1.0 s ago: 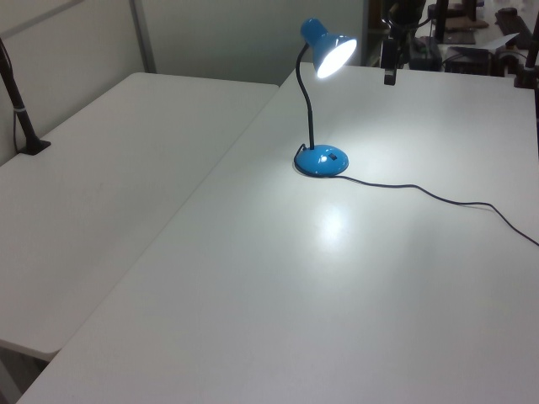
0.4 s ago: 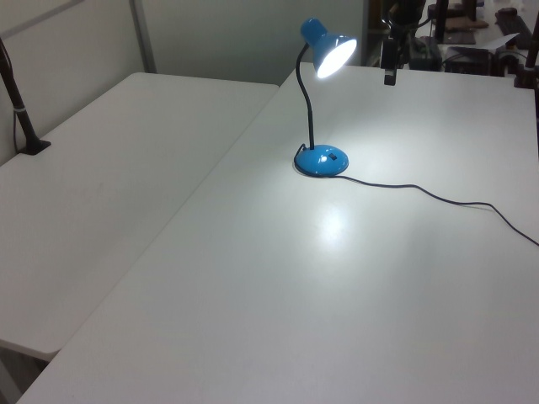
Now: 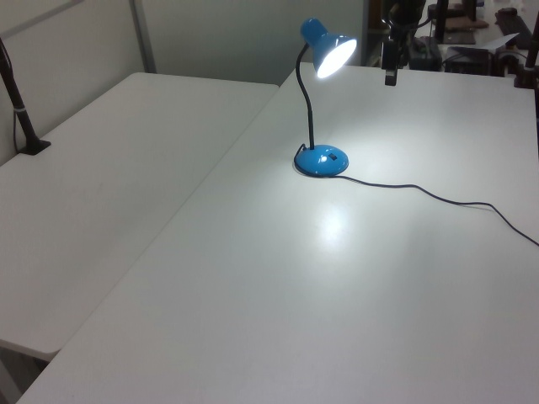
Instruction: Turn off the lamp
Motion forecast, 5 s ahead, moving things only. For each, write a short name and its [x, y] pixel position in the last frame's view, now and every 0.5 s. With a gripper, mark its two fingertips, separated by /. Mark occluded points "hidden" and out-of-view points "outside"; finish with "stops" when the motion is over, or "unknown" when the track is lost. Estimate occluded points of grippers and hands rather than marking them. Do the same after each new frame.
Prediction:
gripper: [403, 69]/[392, 89] [398, 83]/[397, 84] [398, 87]/[398, 87] [389, 114]/[389, 114] [360, 141]/[360, 141] [343, 155]/[343, 155] [338, 156]/[338, 156] [335, 156]/[335, 156] [335, 158]/[335, 158] [348, 165]/[348, 165] [367, 152]/[365, 155]

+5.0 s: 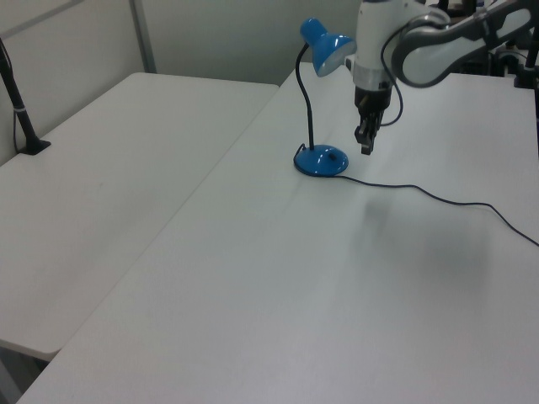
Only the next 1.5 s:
gripper: [367, 152]/[365, 155] [378, 111]/[371, 122] [392, 74]/[378, 95] [403, 62]/[388, 83]

